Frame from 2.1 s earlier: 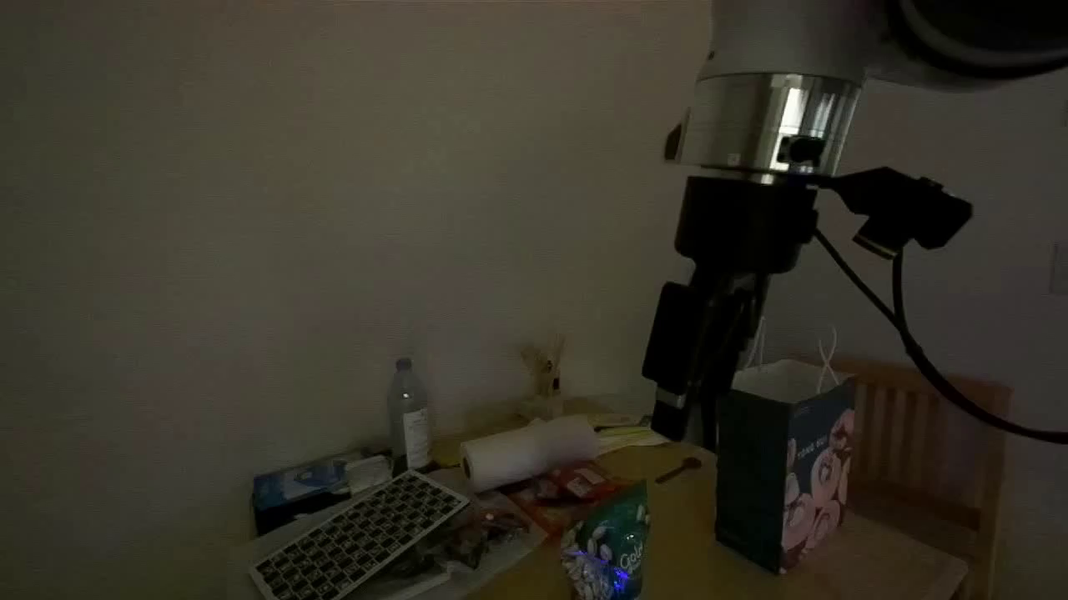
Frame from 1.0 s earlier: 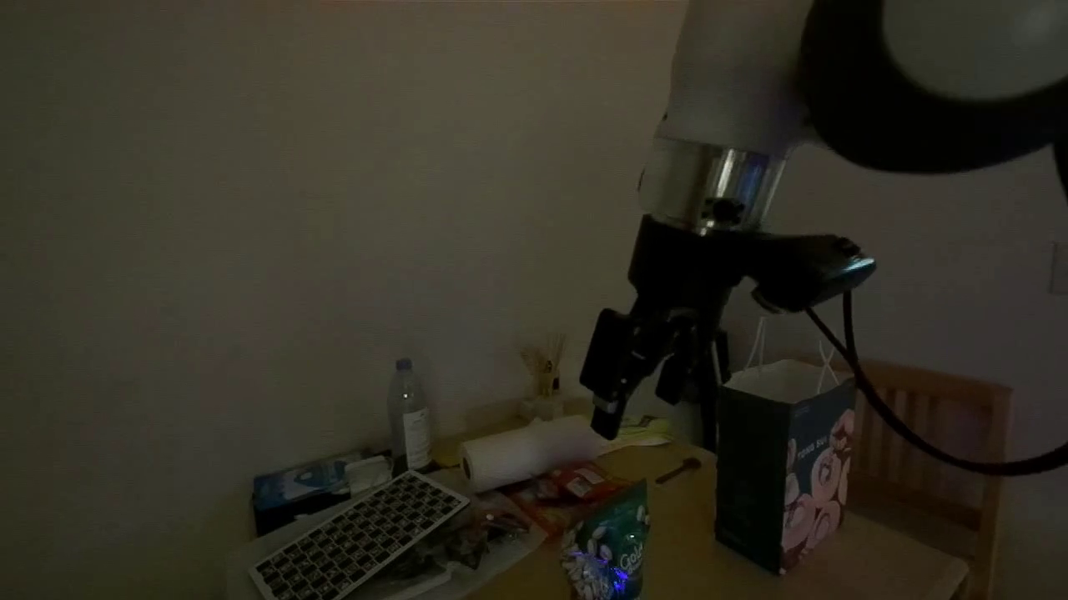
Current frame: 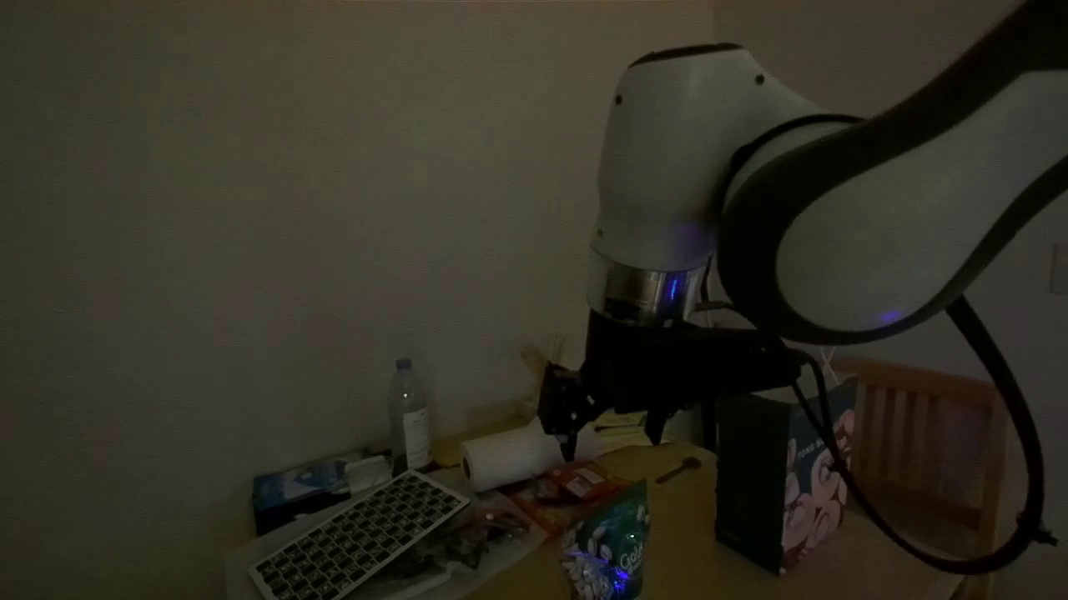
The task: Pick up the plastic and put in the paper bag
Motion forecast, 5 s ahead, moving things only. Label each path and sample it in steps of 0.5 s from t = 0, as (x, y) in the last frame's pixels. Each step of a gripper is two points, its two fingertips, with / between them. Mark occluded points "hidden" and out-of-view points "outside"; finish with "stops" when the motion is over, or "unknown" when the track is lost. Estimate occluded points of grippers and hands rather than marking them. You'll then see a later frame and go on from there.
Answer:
gripper: (648, 438)/(570, 453) (679, 459)/(595, 475) (685, 474)/(597, 477) (694, 471)/(608, 463) (688, 481)/(607, 476) (676, 486)/(598, 484) (664, 495)/(591, 492) (642, 518)/(582, 514) (617, 525)/(590, 523) (601, 473)/(599, 473) (615, 456)/(603, 454)

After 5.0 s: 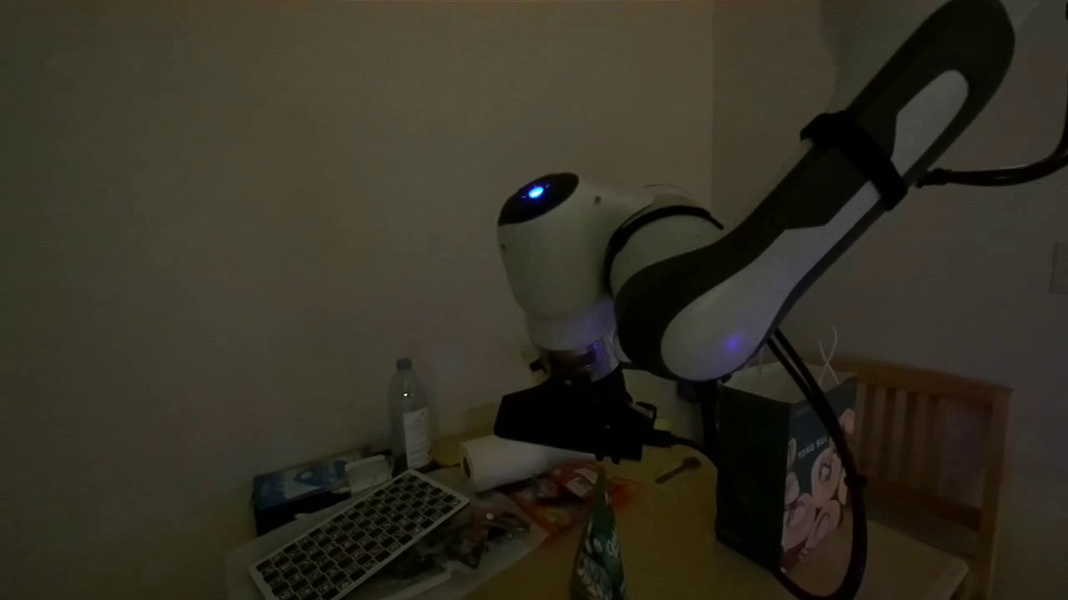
green plastic snack pouch: (597, 547) (589, 554) (538, 575) (509, 587) stops
gripper: (615, 456)/(603, 454) (642, 520)/(597, 508) (617, 524)/(555, 512) (583, 478)/(518, 470) (572, 492)/(505, 492) (602, 491)/(538, 501) (563, 525)/(497, 545) (496, 596)/outside (515, 575)/outside (542, 589)/outside (533, 597)/outside

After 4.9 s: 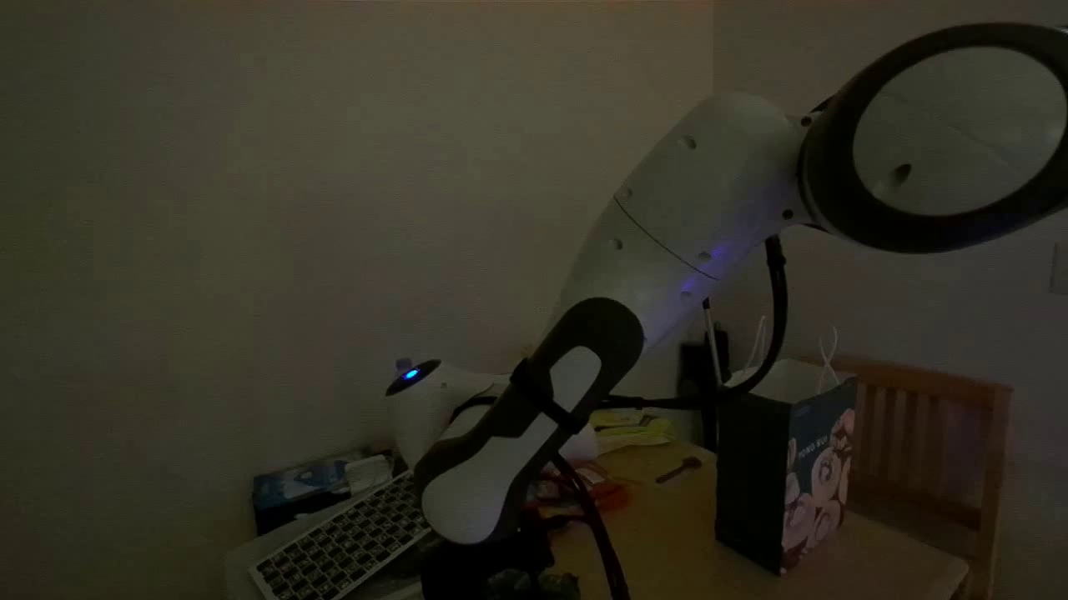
green plastic snack pouch: (509, 587) (506, 584) (508, 570) (516, 550) (519, 552) (570, 490) (621, 428) (651, 420) (655, 416) (682, 376) (728, 327)
gripper: (538, 596)/outside (521, 597)/outside (519, 587)/(508, 592) (525, 525)/(514, 528) (525, 541)/(514, 545) (541, 477)/(530, 478) (614, 419)/(603, 417) (648, 416)/(637, 413) (648, 416)/(637, 413) (669, 373)/(660, 369) (725, 325)/(718, 321)

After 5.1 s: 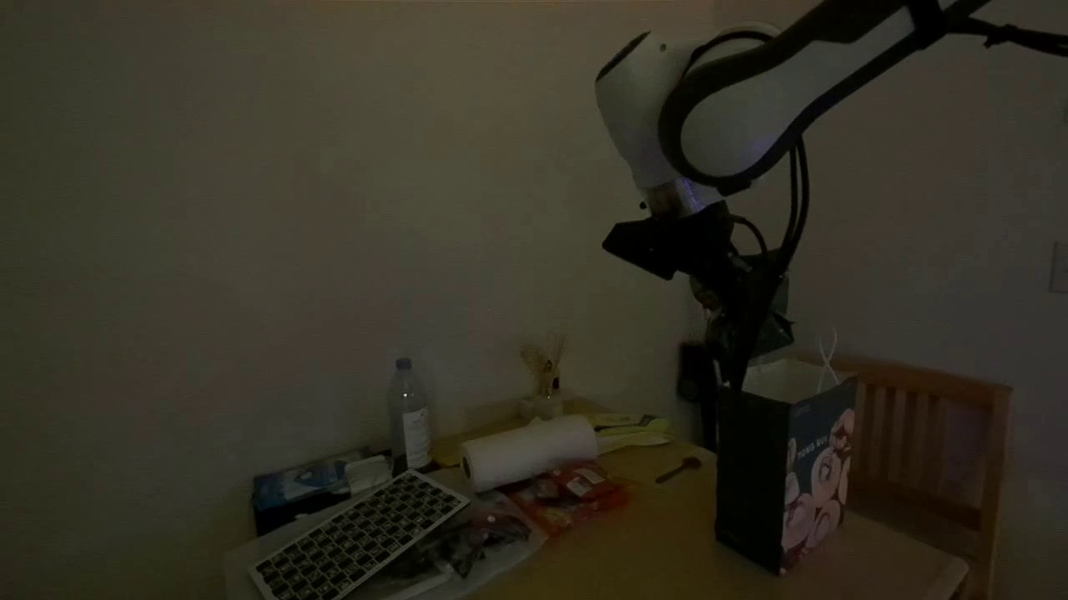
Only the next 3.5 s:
green plastic snack pouch: (741, 313) (779, 320) (798, 332) (806, 337) (804, 338) (803, 338) hidden hidden
gripper: (741, 313)/(734, 310) (781, 318)/(774, 314) (790, 339)/(785, 334) (786, 339)/(782, 334) (785, 340)/(781, 335) (786, 341)/(783, 336) (779, 358)/(772, 343) (768, 333)/(756, 306)

